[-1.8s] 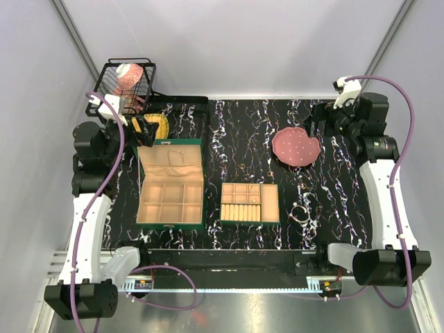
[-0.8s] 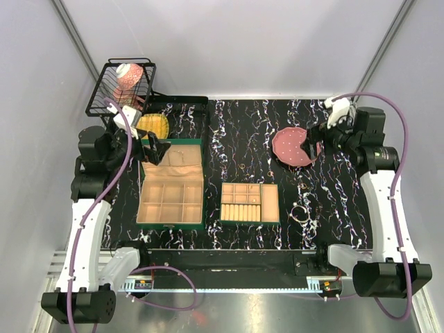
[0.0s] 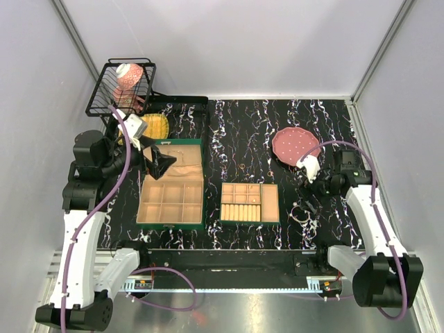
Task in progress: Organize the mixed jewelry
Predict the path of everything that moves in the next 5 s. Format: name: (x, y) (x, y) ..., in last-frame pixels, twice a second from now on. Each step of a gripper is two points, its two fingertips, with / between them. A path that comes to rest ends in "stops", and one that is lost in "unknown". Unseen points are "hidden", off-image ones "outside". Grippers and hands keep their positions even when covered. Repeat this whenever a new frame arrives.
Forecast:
thin metal bangle bracelet: (300, 214) (300, 214) (300, 214) (299, 213) (294, 207) (297, 209) (294, 191) (280, 158) (268, 138) (262, 131) (262, 131)
robot's left gripper: (156, 141)/(176, 157) (153, 137)/(174, 150) (151, 136)/(172, 148) (151, 137)/(172, 150) (150, 137)/(171, 150) (152, 138)/(173, 151) (162, 139)/(181, 152) (200, 140)/(215, 151) (226, 133)/(242, 138) (240, 137)/(255, 139) (246, 134)/(257, 135)
robot's right gripper: (301, 206)/(313, 192) (300, 209)/(309, 196) (296, 211)/(303, 199) (292, 207)/(297, 197) (294, 199)/(295, 197) (298, 203)/(298, 203) (296, 188)/(296, 188) (283, 144)/(283, 144) (271, 127)/(271, 127) (269, 121)/(269, 121) (268, 121)/(268, 121)

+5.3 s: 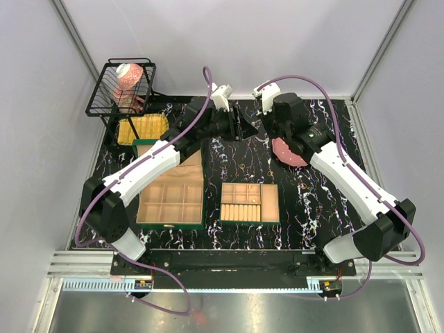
thin metal bangle bracelet: (262, 132) (261, 132) (261, 132) (257, 133) (228, 154) (194, 176) (176, 187) (171, 184) stops
robot's left gripper: (250, 131)/(258, 132) (256, 132)/(260, 132) (259, 131)/(259, 131) (255, 133)/(255, 133) (224, 152)/(224, 152) (187, 178)/(187, 178) (169, 188)/(169, 188) (167, 185)/(167, 185) (168, 181)/(168, 181) (170, 181)/(170, 181) (167, 187)/(167, 187)
robot's right gripper: (267, 122)/(267, 122) (267, 123)/(267, 123) (267, 123)/(267, 123) (265, 124)/(274, 118) (273, 130)/(284, 123) (277, 133)/(288, 125) (277, 137)/(287, 130) stops

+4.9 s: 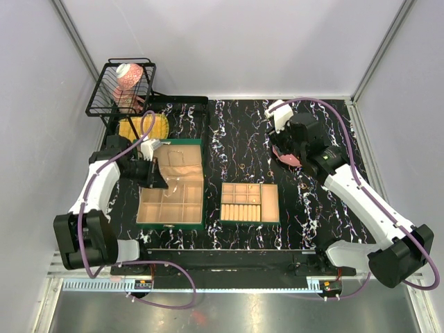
robot's left gripper: (168, 187)/(168, 187) (163, 185)/(163, 185) (166, 193)/(166, 193) (170, 195)/(170, 195) (170, 196)/(170, 196) (171, 195)/(171, 195) (171, 197)/(171, 197) (171, 196)/(171, 196) (172, 198)/(173, 200) (172, 192)/(177, 200) (174, 187)/(179, 198)

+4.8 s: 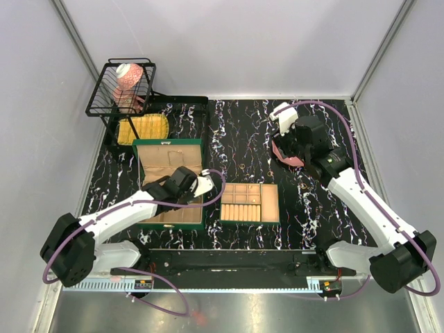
robot's left gripper: (174, 188)/(179, 198) (174, 188)/(180, 198) (176, 188)/(181, 198) (174, 184)/(180, 195) (189, 185)/(194, 199) (199, 187)/(204, 203) (205, 182)/(211, 203) (208, 180)/(214, 203) stops
robot's right gripper: (280, 142)/(291, 134) (280, 142)/(291, 135) (281, 142)/(292, 135) (281, 144)/(292, 136) (288, 159)/(299, 151) (305, 173)/(316, 166) (309, 181)/(317, 175) (305, 182)/(311, 177) (303, 182)/(308, 178) stops

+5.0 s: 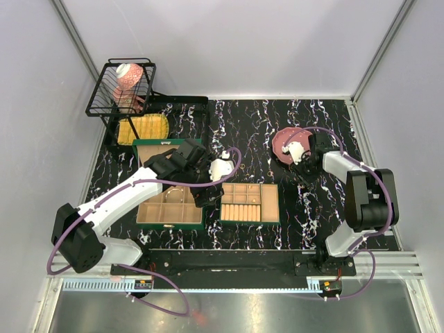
small gold ring: (303, 186) (303, 186) (303, 186) (303, 185) (297, 175) (279, 159) (266, 151) (259, 149) stops
robot's left gripper: (209, 180)/(214, 203) (209, 180)/(214, 203) (209, 180)/(214, 203) (211, 174)/(218, 197) (218, 170)/(229, 189) (235, 155)/(250, 168) (242, 148)/(256, 155) (245, 150)/(255, 153) (248, 151)/(256, 153) (251, 153)/(256, 154) (256, 153)/(257, 154)
robot's right gripper: (302, 183)/(305, 179) (301, 181)/(303, 179) (300, 180)/(300, 180) (301, 181)/(301, 181) (302, 175)/(302, 175) (274, 156)/(274, 156) (266, 145)/(266, 145) (258, 148)/(258, 148) (258, 151)/(258, 151) stops

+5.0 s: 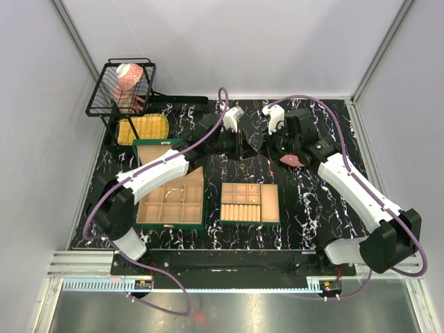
small gold ring: (258, 153) (258, 153) (257, 153) (255, 156) (254, 161) (253, 166) (253, 167) (253, 167) (253, 168) (268, 163) (278, 159)
robot's left gripper: (256, 153)/(257, 154) (257, 154)/(257, 154) (256, 154)/(256, 154) (251, 153)/(251, 153) (253, 165)/(253, 165) (253, 167)/(253, 167) (253, 168)/(253, 168) (253, 169)/(253, 169) (250, 165)/(251, 168) (234, 162)/(238, 169) (229, 167)/(235, 174)
robot's right gripper: (259, 151)/(259, 151) (258, 152)/(258, 152) (259, 152)/(259, 152) (256, 156)/(261, 152) (253, 163)/(258, 157) (253, 166)/(254, 163) (253, 167)/(254, 166) (253, 167)/(253, 167) (254, 166)/(254, 166) (265, 161)/(265, 161) (290, 154)/(290, 154)

